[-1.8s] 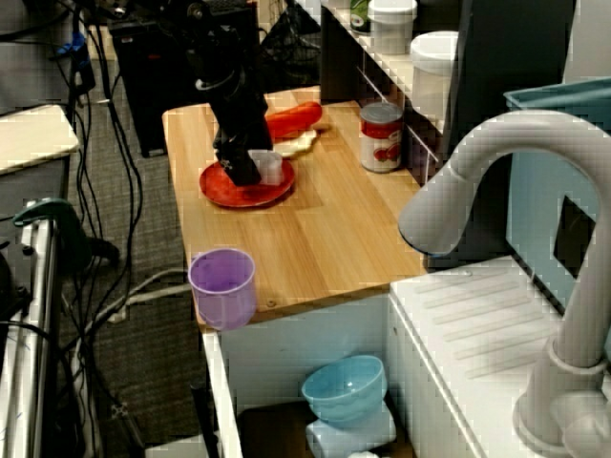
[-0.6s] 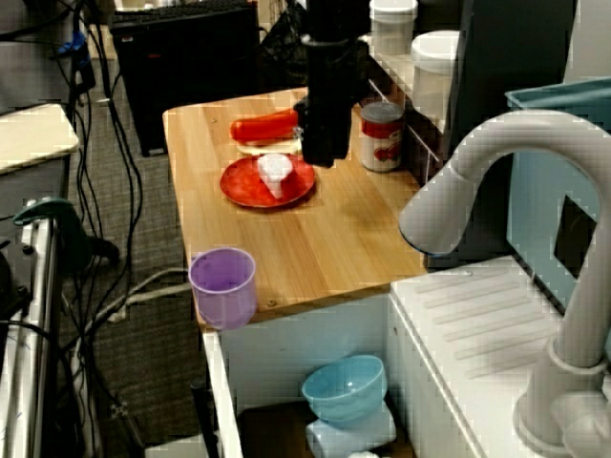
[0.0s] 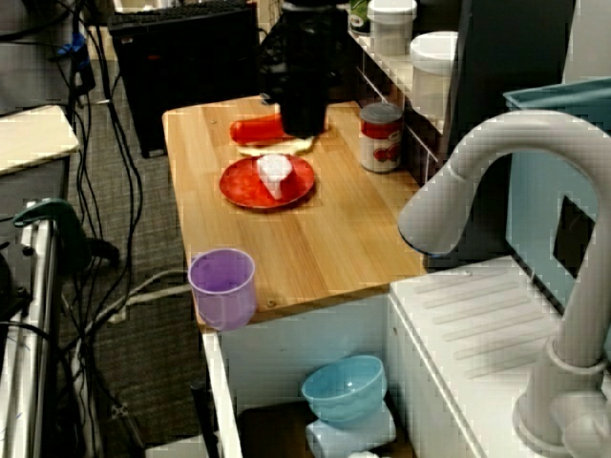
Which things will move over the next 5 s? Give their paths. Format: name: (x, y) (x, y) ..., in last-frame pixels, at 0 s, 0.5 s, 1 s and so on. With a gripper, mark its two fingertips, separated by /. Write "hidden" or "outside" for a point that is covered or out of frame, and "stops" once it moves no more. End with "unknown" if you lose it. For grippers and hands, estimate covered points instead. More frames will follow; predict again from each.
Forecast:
black robot gripper: (300, 135)/(313, 130) (272, 126)/(310, 115) (254, 135)/(298, 125) (239, 149)/(285, 142) (223, 163)/(271, 158) (244, 152)/(291, 145) (257, 154)/(302, 143) (258, 171)/(300, 156) (252, 180)/(293, 165) (253, 186)/(287, 169) (252, 187)/(281, 171)

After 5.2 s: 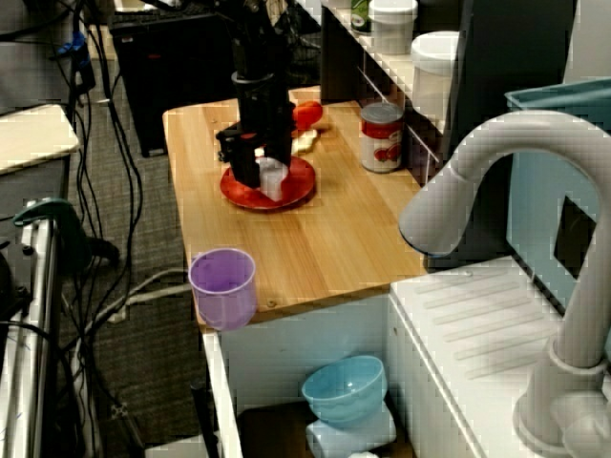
white and red toy food wedge: (271, 177) (292, 178) (342, 213) (360, 224) (345, 215) (334, 218) (329, 229) (325, 238) stops
black robot gripper: (249, 186)/(279, 170) (265, 183)/(299, 168) (314, 221)/(345, 201) (333, 232)/(363, 211) (317, 224)/(349, 204) (301, 209)/(336, 189) (288, 189)/(325, 170) (272, 173)/(312, 156) (244, 177)/(286, 158) (222, 173)/(263, 150) (196, 165)/(234, 140)

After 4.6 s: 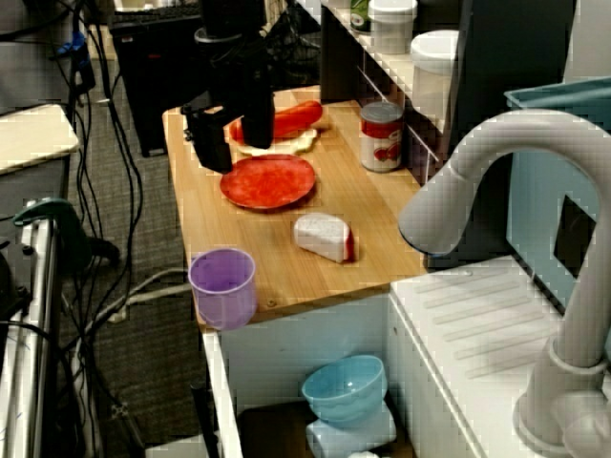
black robot gripper: (219, 172)/(259, 147) (190, 163)/(228, 138) (182, 161)/(219, 135) (204, 174)/(243, 151) (209, 179)/(248, 155) (206, 183)/(245, 158) (186, 198)/(225, 168) (186, 218)/(218, 182) (193, 247)/(217, 205) (203, 266)/(225, 222) (222, 273)/(244, 229)

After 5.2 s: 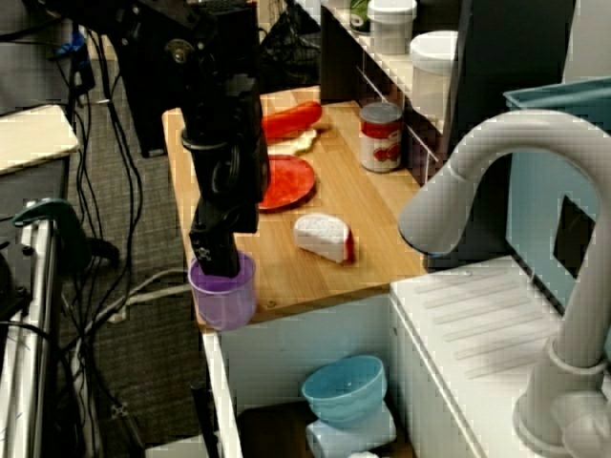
purple cup: (222, 287) (222, 287) (221, 285) (228, 275) (253, 262) (279, 250) (284, 250) (282, 253) stops
black robot gripper: (221, 276)/(244, 232) (225, 284)/(248, 240) (228, 278)/(241, 260) (234, 263)/(243, 247) (258, 250)/(266, 234) (283, 236)/(289, 221) (279, 241)/(291, 215) (267, 241)/(283, 205) (246, 217)/(262, 187) (226, 210)/(250, 183) (222, 218)/(254, 191)

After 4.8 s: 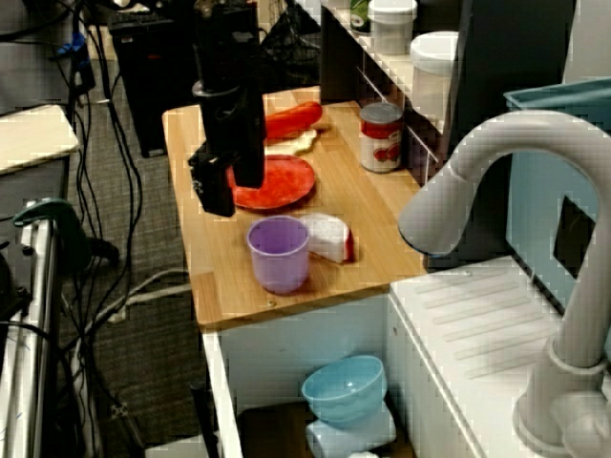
purple cup: (279, 253) (279, 253) (279, 253) (282, 255) (302, 293) (337, 367) (336, 376) stops
black robot gripper: (221, 215)/(249, 187) (224, 222)/(261, 197) (233, 227)/(264, 210) (244, 232)/(261, 225) (264, 256)/(276, 250) (298, 295)/(310, 290) (295, 290)/(313, 282) (267, 255)/(302, 239) (258, 253)/(301, 231) (264, 237)/(306, 215) (270, 221)/(311, 198)

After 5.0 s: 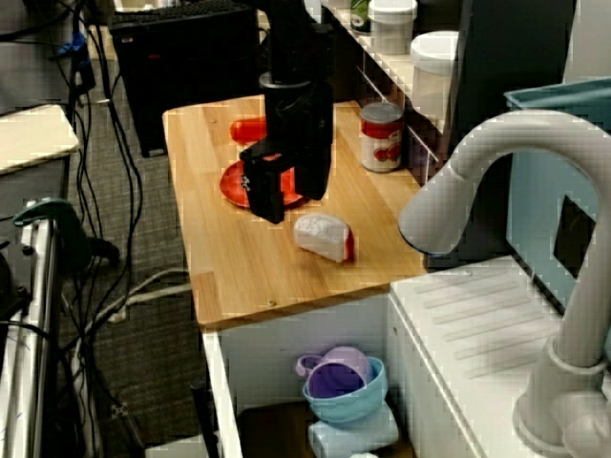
white and red toy food wedge: (325, 238) (325, 238) (325, 238) (324, 237) (320, 236) (317, 234) (284, 205) (253, 180) (237, 167) (238, 162) (241, 166)
black robot gripper: (270, 221)/(311, 198) (283, 223)/(318, 195) (293, 232)/(323, 201) (297, 247)/(323, 217) (297, 244)/(321, 218) (298, 241)/(318, 218) (266, 210)/(289, 191) (235, 186)/(259, 167) (221, 174)/(243, 155) (223, 168)/(244, 150) (226, 172)/(246, 154)

